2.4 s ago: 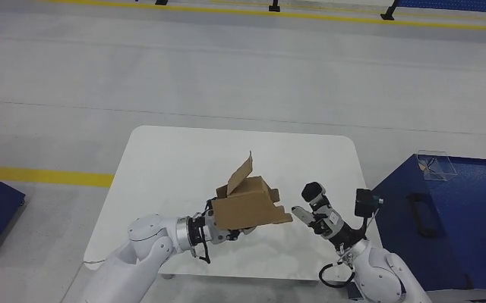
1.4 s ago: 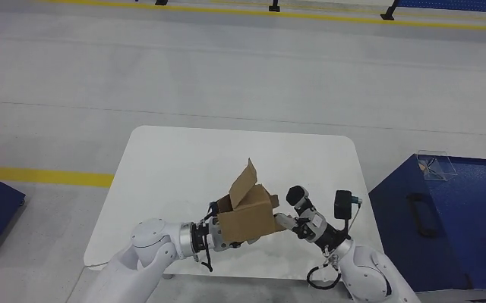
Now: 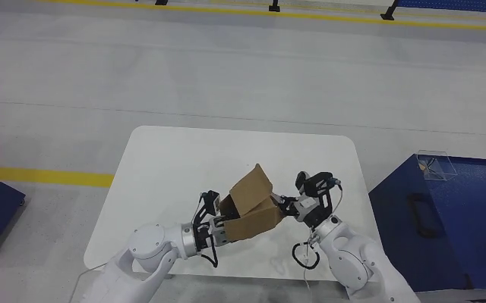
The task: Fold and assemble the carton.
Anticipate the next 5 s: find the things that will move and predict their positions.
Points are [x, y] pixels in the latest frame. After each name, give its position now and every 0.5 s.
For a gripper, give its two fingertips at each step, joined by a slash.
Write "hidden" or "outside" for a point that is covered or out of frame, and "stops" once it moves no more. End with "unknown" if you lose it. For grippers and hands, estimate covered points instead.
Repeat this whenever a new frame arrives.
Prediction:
brown cardboard carton: [249, 210] [250, 214] [246, 206] [245, 206] [243, 206] [241, 205] [240, 206] [239, 206] stops
robot's left gripper: [260, 219]/[260, 219] [259, 222]/[259, 222] [257, 216]/[257, 216] [256, 216]/[256, 216] [257, 217]/[257, 217] [251, 214]/[251, 214] [248, 210]/[248, 210] [251, 214]/[251, 214] [252, 218]/[252, 218] [249, 213]/[249, 212] [250, 211]/[250, 211]
robot's right gripper: [264, 193]/[300, 175] [264, 186]/[302, 169] [261, 190]/[300, 172] [269, 183]/[307, 170] [268, 168]/[313, 159] [256, 179]/[298, 162] [253, 187]/[296, 169] [244, 191]/[290, 174] [246, 192]/[292, 176] [278, 183]/[321, 176] [259, 201]/[295, 188]

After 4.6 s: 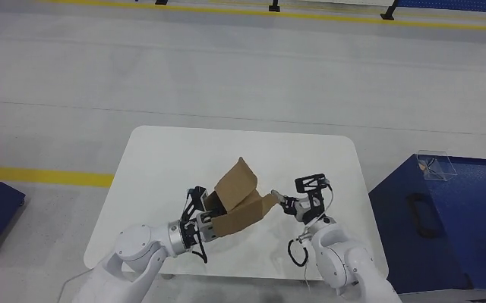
brown cardboard carton: [237, 204] [236, 203] [238, 207] [241, 208] [243, 210] [241, 211] [240, 211] [239, 211] [250, 198] [249, 208] [247, 217]
robot's left gripper: [249, 212]/[249, 211] [249, 211]/[249, 211] [252, 215]/[252, 214] [253, 216]/[253, 216] [254, 219]/[254, 218] [254, 220]/[254, 220] [255, 221]/[255, 220] [254, 220]/[254, 219] [261, 211]/[261, 211] [255, 226]/[254, 226] [257, 233]/[256, 233]
robot's right gripper: [270, 192]/[312, 183] [260, 202]/[294, 188] [263, 196]/[296, 183] [261, 197]/[297, 181] [257, 203]/[295, 184] [268, 199]/[308, 185] [259, 206]/[294, 189] [259, 206]/[291, 190] [301, 179]/[334, 181] [304, 179]/[334, 179] [302, 185]/[329, 183]

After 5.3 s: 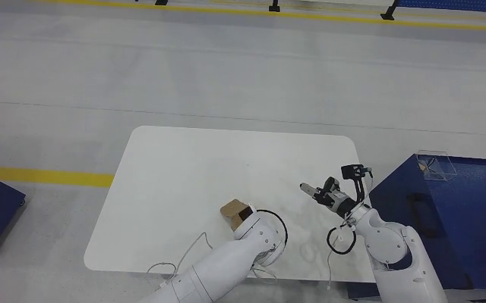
robot's left gripper: [271, 238]/[253, 219] [282, 242]/[264, 191] [271, 237]/[260, 189] [239, 236]/[249, 195] [226, 255]/[253, 223] [229, 252]/[253, 217] [229, 252]/[255, 219] [221, 258]/[248, 227] [226, 250]/[251, 222] [220, 243]/[244, 208] [220, 243]/[244, 208]
robot's right gripper: [300, 185]/[326, 182] [293, 186]/[319, 182] [281, 189]/[310, 185] [269, 196]/[306, 184] [256, 210]/[291, 192] [252, 215]/[285, 196] [250, 214]/[284, 196] [251, 212]/[286, 194] [267, 205]/[302, 190] [271, 236]/[300, 216] [254, 216]/[286, 200]

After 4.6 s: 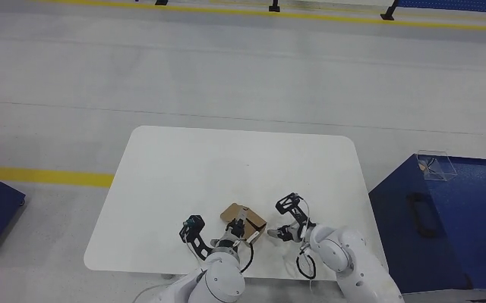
brown cardboard carton: [246, 222] [239, 218] [235, 216] [235, 216] [235, 216] [235, 216] [235, 215] [234, 212] [239, 212] [248, 214] [251, 216]
robot's left gripper: [220, 243]/[244, 208] [220, 243]/[244, 208] [226, 237]/[237, 203] [229, 235]/[234, 205] [222, 242]/[204, 220] [221, 232]/[208, 212] [213, 224]/[200, 208] [212, 213]/[190, 209] [217, 208]/[195, 207] [238, 218]/[221, 214] [233, 223]/[218, 213]
robot's right gripper: [267, 233]/[298, 213] [252, 213]/[284, 197] [259, 201]/[293, 189] [259, 201]/[293, 190] [259, 201]/[293, 190] [259, 201]/[293, 190] [259, 201]/[293, 190] [259, 201]/[293, 190] [259, 201]/[293, 190] [259, 201]/[293, 190] [263, 199]/[298, 188]

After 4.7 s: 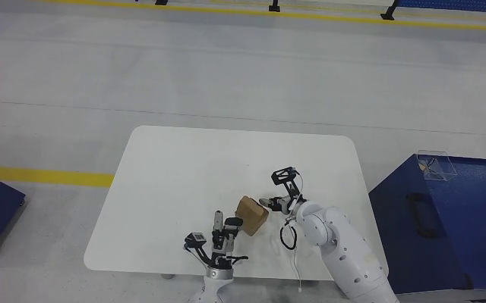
robot's left gripper: [235, 216]/[217, 212] [231, 232]/[222, 215] [231, 231]/[239, 216] [233, 229]/[240, 217] [232, 231]/[248, 211] [230, 237]/[252, 212] [231, 237]/[254, 212] [230, 231]/[249, 207] [235, 227]/[250, 209] stops
robot's right gripper: [259, 201]/[293, 190] [266, 201]/[300, 188] [260, 209]/[293, 194] [259, 212]/[293, 196] [260, 211]/[293, 197] [264, 205]/[297, 190] [263, 207]/[296, 192] [264, 204]/[299, 188] [263, 205]/[298, 189] [256, 207]/[290, 190] [265, 198]/[302, 185]

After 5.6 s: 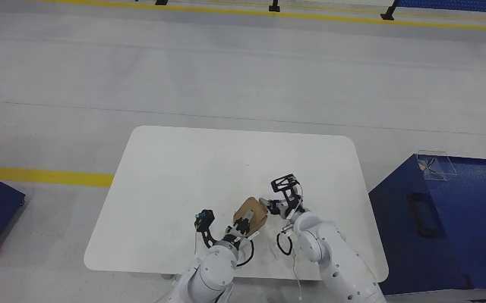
robot's left gripper: [236, 230]/[252, 210] [235, 231]/[251, 210] [236, 231]/[251, 211] [235, 232]/[252, 212] [231, 231]/[249, 206] [225, 228]/[246, 205] [226, 210]/[259, 208] [231, 205]/[267, 230] [231, 206]/[264, 233] [240, 209]/[259, 221] [237, 218]/[248, 209]
robot's right gripper: [259, 200]/[293, 187] [256, 204]/[289, 190] [253, 208]/[285, 193] [254, 207]/[287, 192] [252, 212]/[284, 194] [252, 208]/[286, 192] [270, 193]/[305, 184] [274, 193]/[309, 185] [274, 193]/[309, 185] [274, 193]/[309, 185] [289, 183]/[325, 182]

